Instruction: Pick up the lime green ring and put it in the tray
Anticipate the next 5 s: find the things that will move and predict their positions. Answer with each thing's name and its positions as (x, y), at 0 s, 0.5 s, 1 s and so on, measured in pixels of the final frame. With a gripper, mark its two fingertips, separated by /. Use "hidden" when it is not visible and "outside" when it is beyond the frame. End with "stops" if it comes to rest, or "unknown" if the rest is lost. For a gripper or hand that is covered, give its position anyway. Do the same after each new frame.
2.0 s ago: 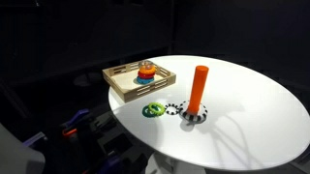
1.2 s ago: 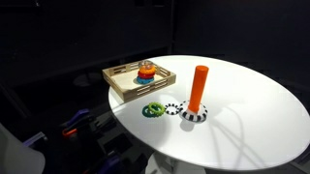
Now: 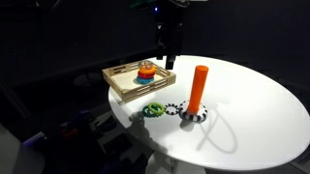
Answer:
lime green ring: (156, 108) (156, 108) (156, 108) (156, 108) (156, 108) (156, 108) (157, 108) (157, 109) (158, 106) (157, 95) (153, 84)
gripper: (168, 70)/(160, 61) (168, 71)/(160, 62) (164, 86)/(158, 75) (155, 104)/(150, 92) (156, 113)/(151, 99) (156, 114)/(151, 100) (156, 114)/(151, 100) (156, 116)/(152, 104) (157, 115)/(154, 104) (156, 102)/(153, 91) (151, 87)/(148, 77)

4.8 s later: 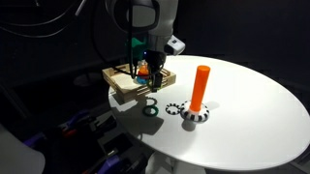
lime green ring: (154, 85) (153, 81) (151, 77) (149, 74) (142, 70) (136, 69) (132, 73) (131, 75) (131, 77) stops
gripper: (153, 92)/(150, 82) (150, 83)/(147, 74) (150, 83)/(147, 74) (150, 80)/(144, 73) (142, 75)/(136, 69) (135, 74)/(128, 67) (133, 76)/(126, 71) (132, 82)/(125, 76) (133, 82)/(126, 76) (137, 79)/(128, 71) (137, 74)/(127, 66)

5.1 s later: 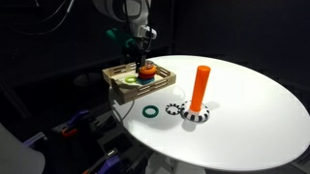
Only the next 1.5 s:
gripper: (137, 72)/(127, 65) (145, 67)/(134, 61) (153, 53)/(142, 50) (152, 40)/(142, 36)

